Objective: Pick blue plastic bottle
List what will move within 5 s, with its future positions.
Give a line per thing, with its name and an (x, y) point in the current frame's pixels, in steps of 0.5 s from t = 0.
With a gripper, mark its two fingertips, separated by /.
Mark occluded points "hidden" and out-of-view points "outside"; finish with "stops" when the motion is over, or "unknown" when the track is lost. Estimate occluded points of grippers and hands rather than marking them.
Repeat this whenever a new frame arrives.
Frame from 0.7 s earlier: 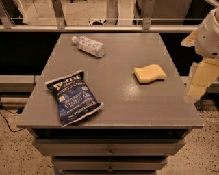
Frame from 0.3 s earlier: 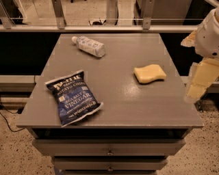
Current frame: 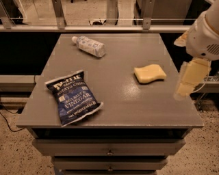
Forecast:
clear plastic bottle with blue label: (89, 46) (89, 46) (89, 46) (89, 46) (89, 46) (89, 46) (89, 46) (89, 46) (89, 46) (89, 46) (89, 42)
robot gripper: (179, 98)/(175, 43) (149, 89)/(151, 41) (127, 79)/(134, 38) (111, 70)/(121, 34) (94, 60)/(107, 31) (88, 56)/(101, 30) (85, 54)/(97, 30) (82, 55)/(94, 33) (83, 56)/(94, 36) (86, 55)/(93, 40) (88, 50)/(93, 39)

